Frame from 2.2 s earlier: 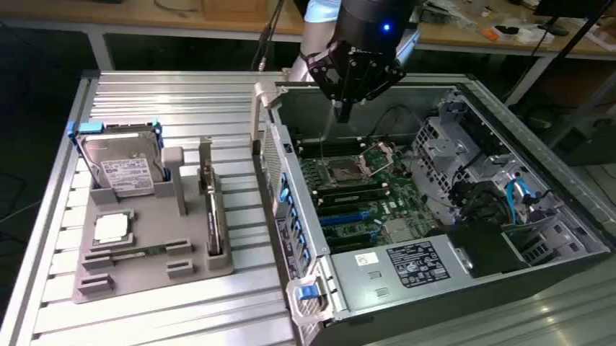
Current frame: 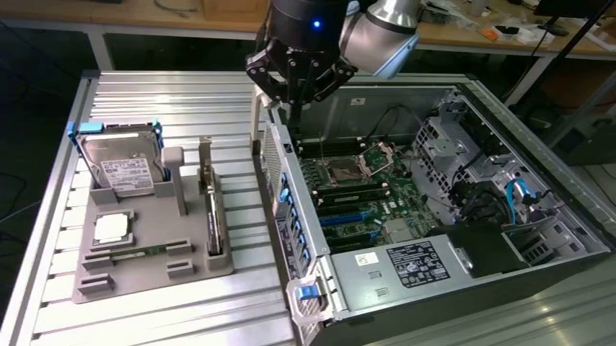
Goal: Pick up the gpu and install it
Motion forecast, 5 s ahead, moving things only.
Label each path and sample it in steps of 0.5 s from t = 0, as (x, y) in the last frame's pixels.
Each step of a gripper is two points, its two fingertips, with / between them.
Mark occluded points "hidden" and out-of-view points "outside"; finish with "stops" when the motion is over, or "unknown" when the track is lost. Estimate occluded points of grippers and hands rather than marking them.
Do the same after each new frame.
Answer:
gripper: (294, 120)/(293, 120) (278, 121)/(278, 121) (263, 123)/(263, 123) (241, 124)/(241, 124) (226, 125)/(226, 125) (211, 127)/(210, 127) (194, 128)/(193, 128) (176, 130)/(175, 130) stops

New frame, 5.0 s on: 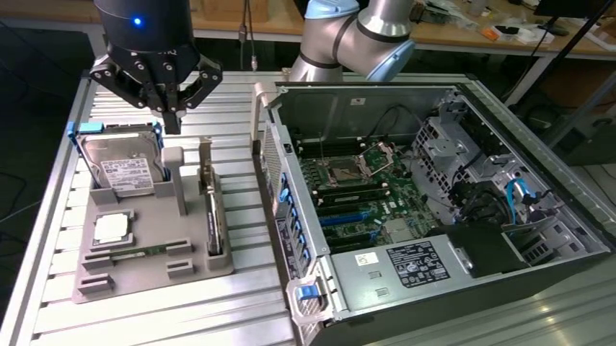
gripper: (175, 130)/(175, 130) (180, 130)/(170, 130) (188, 129)/(161, 130) (191, 128)/(157, 130) (189, 128)/(156, 131) (188, 128)/(155, 132) (188, 134)/(155, 137) (191, 142)/(158, 145) (201, 147)/(169, 151) (204, 152)/(172, 156) (206, 159)/(175, 163)

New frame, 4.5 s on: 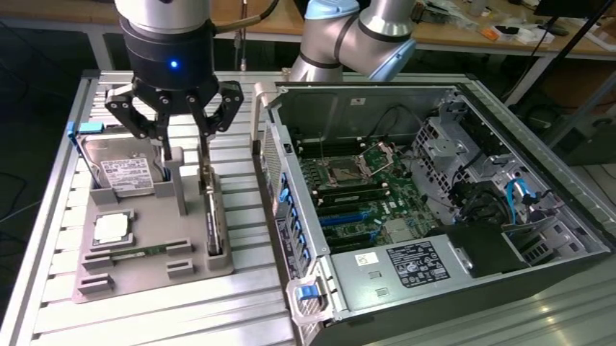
gripper: (204, 152)/(172, 156) (206, 159)/(175, 163) (208, 164)/(177, 168) (209, 169)/(179, 173) (211, 176)/(181, 180) (213, 184)/(184, 188) (214, 189)/(186, 194) (216, 194)/(188, 199) (223, 197)/(195, 202) (225, 200)/(198, 205) (226, 204)/(199, 209)

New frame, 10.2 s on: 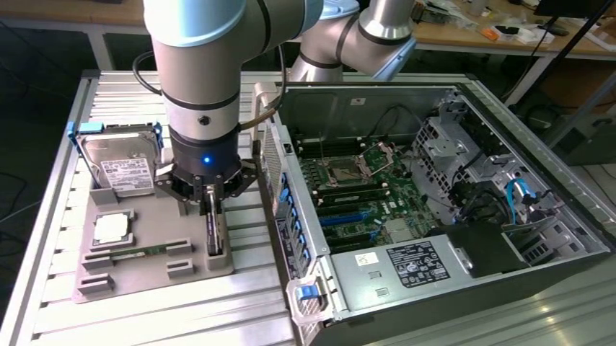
graphics card: (211, 202) (211, 202) (211, 202) (211, 200) (211, 199) (211, 197) (210, 195) (210, 193) (210, 190) (209, 186) (209, 181)
gripper: (219, 208)/(208, 210) (219, 208)/(208, 210) (219, 208)/(208, 210) (219, 207)/(207, 208) (219, 205)/(207, 207) (219, 203)/(207, 205) (218, 201)/(207, 202) (218, 199)/(206, 200) (218, 195)/(206, 196) (217, 190)/(205, 191) (217, 185)/(204, 186)

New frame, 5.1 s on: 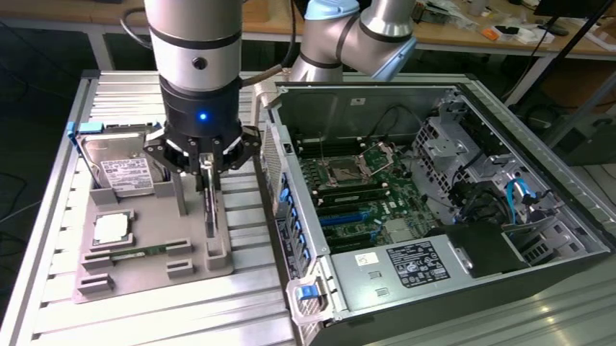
graphics card: (209, 180) (208, 176) (208, 171) (207, 165) (206, 160) (206, 155) (205, 150) (205, 146) (204, 142) (204, 138) (203, 134)
gripper: (217, 184)/(204, 185) (217, 179)/(203, 180) (216, 174)/(203, 175) (215, 168)/(202, 169) (215, 162)/(201, 164) (215, 157)/(200, 158) (214, 152)/(200, 153) (214, 148)/(199, 149) (214, 145)/(199, 145) (213, 140)/(198, 141) (213, 135)/(197, 136)

